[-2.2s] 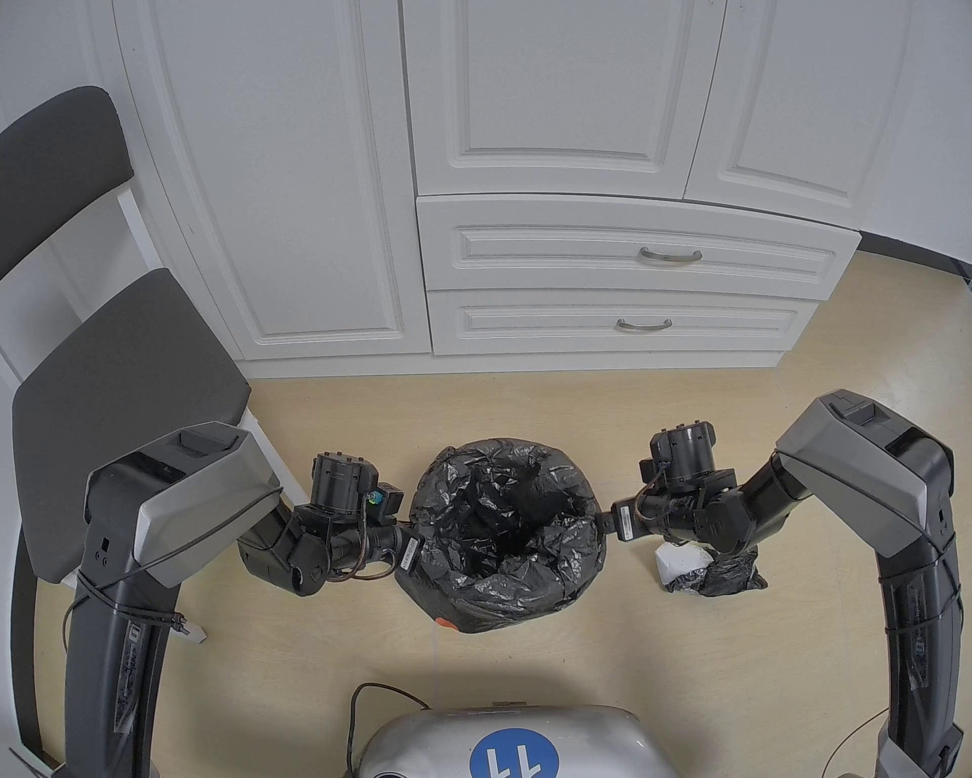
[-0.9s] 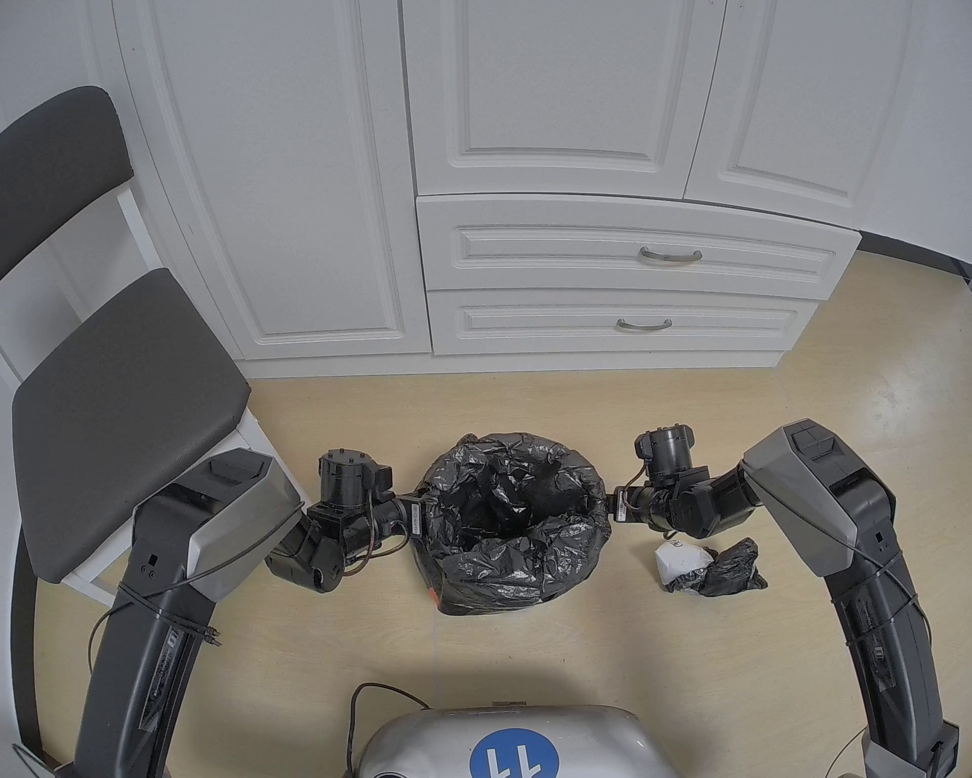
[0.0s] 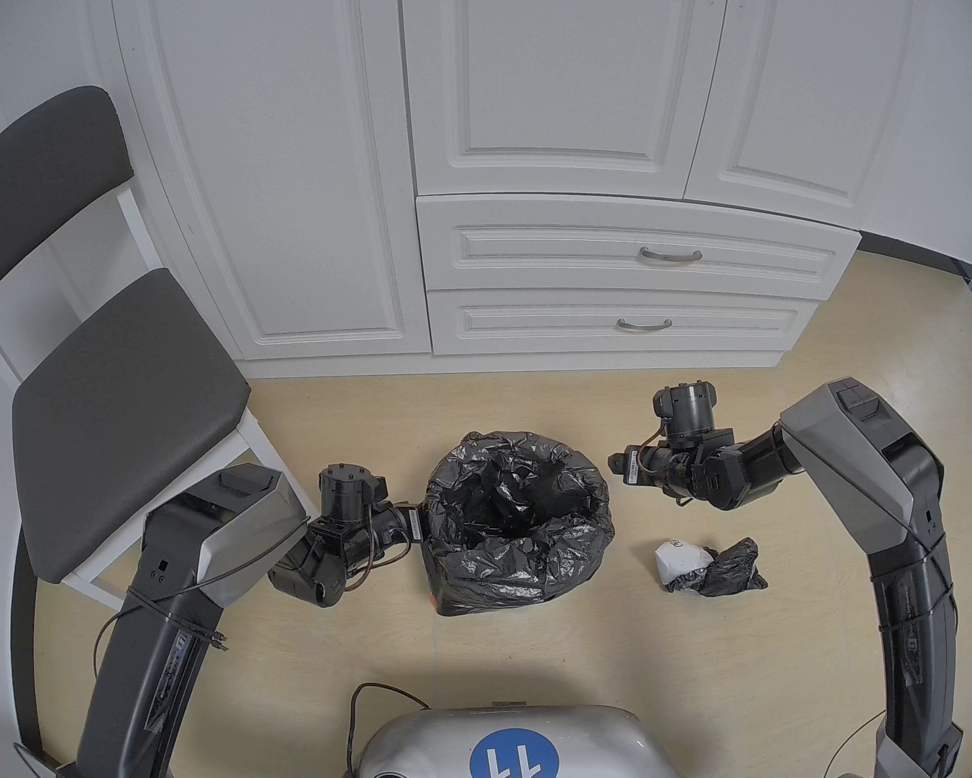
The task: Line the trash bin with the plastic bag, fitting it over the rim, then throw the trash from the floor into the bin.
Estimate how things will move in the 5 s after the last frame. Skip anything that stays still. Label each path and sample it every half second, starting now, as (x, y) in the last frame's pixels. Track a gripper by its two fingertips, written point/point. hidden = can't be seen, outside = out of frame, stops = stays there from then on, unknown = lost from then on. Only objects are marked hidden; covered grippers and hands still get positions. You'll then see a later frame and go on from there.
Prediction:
robot's left gripper: (406, 504)/(434, 504) (374, 516)/(428, 518) (357, 510)/(413, 516) (344, 486)/(402, 492) (344, 475)/(403, 482) (343, 473)/(402, 480) (328, 482)/(388, 493) (270, 448)/(333, 463) (212, 431)/(275, 449) (170, 432)/(232, 456) (120, 445)/(178, 465)
robot's right gripper: (612, 461)/(671, 464) (532, 468)/(602, 458) (499, 505)/(564, 472) (522, 579)/(578, 532) (484, 506)/(545, 470) (479, 507)/(541, 479) (540, 486)/(616, 454) (771, 406)/(846, 406) (912, 378)/(970, 394) (911, 378)/(965, 398) (946, 446)/outside

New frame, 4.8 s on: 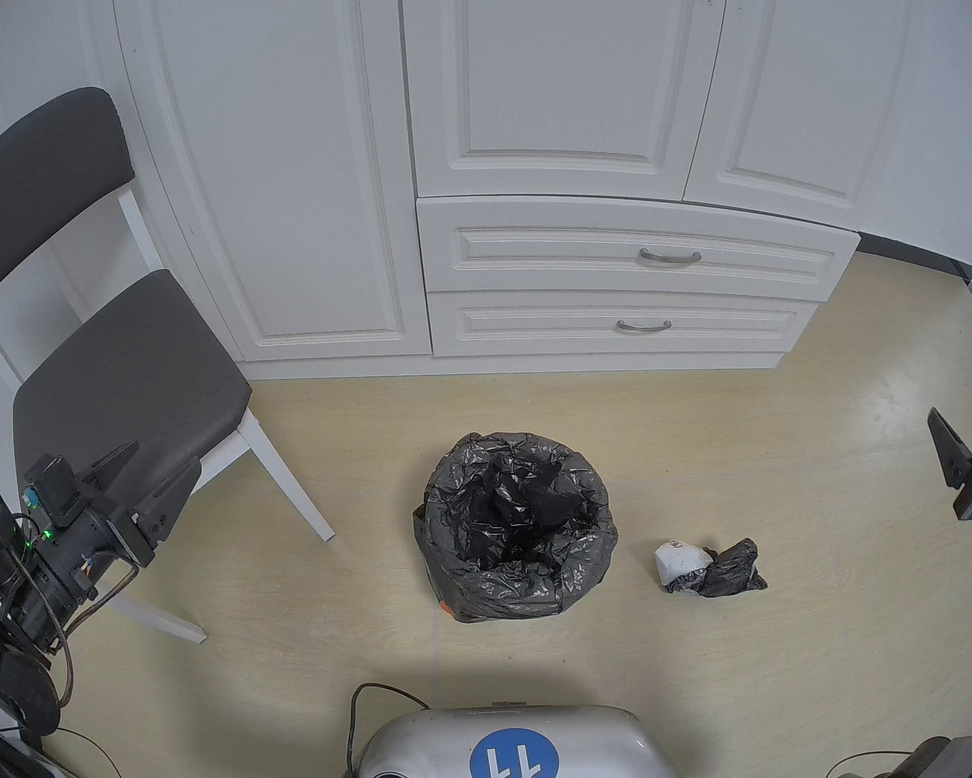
robot's left gripper: (134, 444)/(193, 463) (130, 442)/(187, 465) (145, 487)/(205, 491) (143, 475)/(205, 480) (168, 448)/(232, 446) (192, 464)/(262, 465) (207, 491)/(278, 503) (225, 505)/(308, 526) (229, 501)/(313, 526) stops
robot's right gripper: (936, 414)/outside (969, 416)/outside (907, 418)/(958, 419) (878, 435)/(933, 430) (832, 425)/(890, 419) (800, 477)/(854, 467) (753, 531)/(803, 522) (738, 553)/(782, 550) (718, 524)/(759, 530) (702, 526)/(744, 529) (697, 560)/(740, 560)

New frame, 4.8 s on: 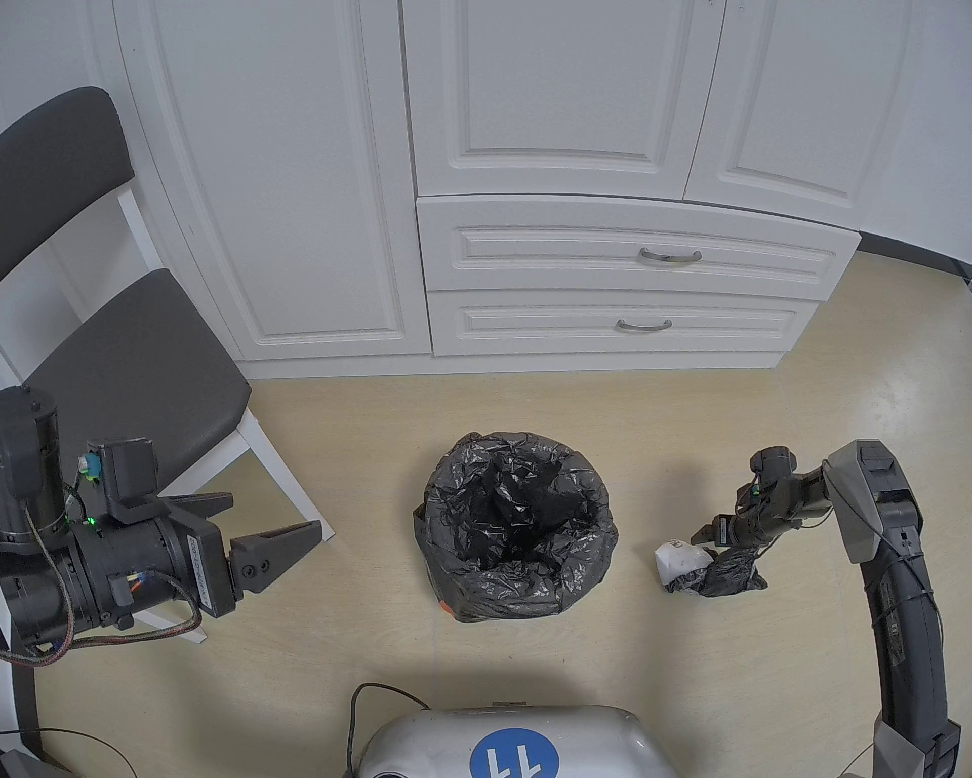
crumpled black and white trash: (709, 568) (714, 582) (715, 580) (715, 580) (715, 580) (716, 580) (717, 580) (722, 567) (724, 562) (726, 555) (728, 531)
robot's left gripper: (231, 500)/(317, 527) (234, 503)/(320, 532) (234, 504)/(320, 532) (232, 503)/(318, 533) (236, 507)/(322, 539) (240, 511)/(327, 543) (248, 510)/(335, 541) (249, 512)/(336, 543) (248, 510)/(335, 541) (245, 508)/(332, 539) (235, 499)/(323, 528)
robot's right gripper: (695, 543)/(738, 544) (697, 567)/(741, 567) (707, 540)/(751, 544) (728, 538)/(772, 538) (726, 561)/(768, 555) (706, 561)/(751, 558) (703, 571)/(749, 567) (705, 562)/(750, 556) (709, 555)/(742, 550) (726, 546)/(729, 546) (727, 526)/(730, 526)

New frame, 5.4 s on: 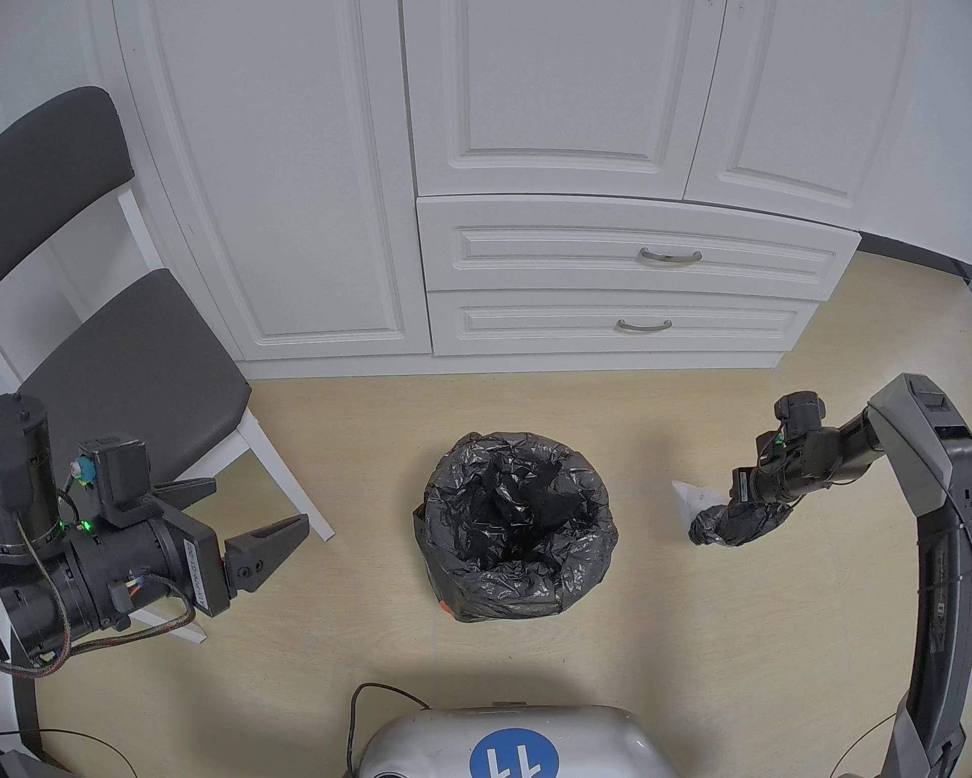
crumpled black and white trash: (729, 512) (732, 470) (700, 439) (605, 452) (542, 476) (519, 494) (524, 507) (528, 521) (527, 527) (521, 528) (517, 532)
robot's left gripper: (214, 485)/(303, 520) (172, 453)/(260, 497) (105, 412)/(188, 451) (51, 382)/(131, 415) (34, 376)/(112, 408) (31, 373)/(109, 404) (30, 372)/(108, 403) (28, 371)/(107, 402) stops
robot's right gripper: (735, 494)/(737, 494) (744, 445)/(747, 444) (726, 399)/(730, 398) (611, 423)/(615, 423) (534, 440)/(538, 442) (522, 468)/(526, 471) (537, 504)/(540, 506) (535, 517)/(539, 519) (533, 489)/(536, 491) (521, 509)/(524, 512) (513, 519)/(517, 521)

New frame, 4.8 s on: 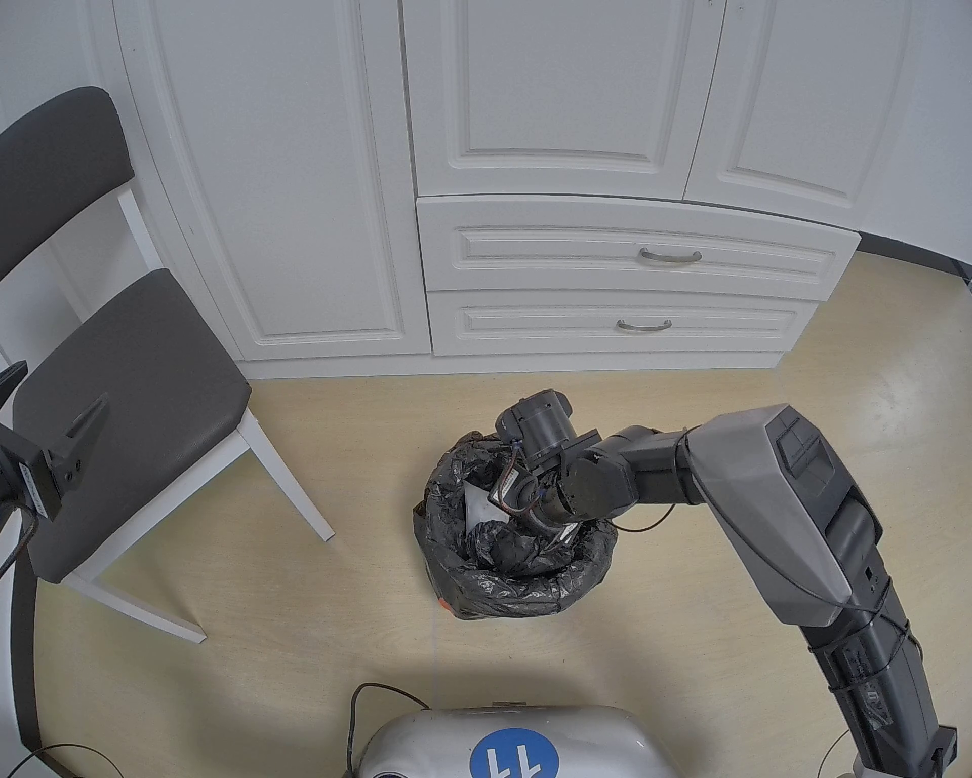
robot's left gripper: (24, 368)/(102, 398) (24, 367)/(101, 398) (23, 367)/(101, 397) (26, 370)/(104, 400) (21, 364)/(99, 393) (32, 379)/(110, 410) (29, 401)/(98, 419) outside/(50, 452) (3, 592)/(62, 628) (43, 652)/(113, 688) (42, 652)/(113, 688)
robot's right gripper: (514, 513)/(517, 515) (514, 517)/(517, 520) (485, 451)/(539, 497) (496, 403)/(550, 455) (531, 347)/(597, 400) (596, 409)/(670, 409) (769, 453)/(832, 438) (908, 461)/(955, 458) (962, 585)/outside (924, 642)/(969, 617) (916, 650)/(968, 619)

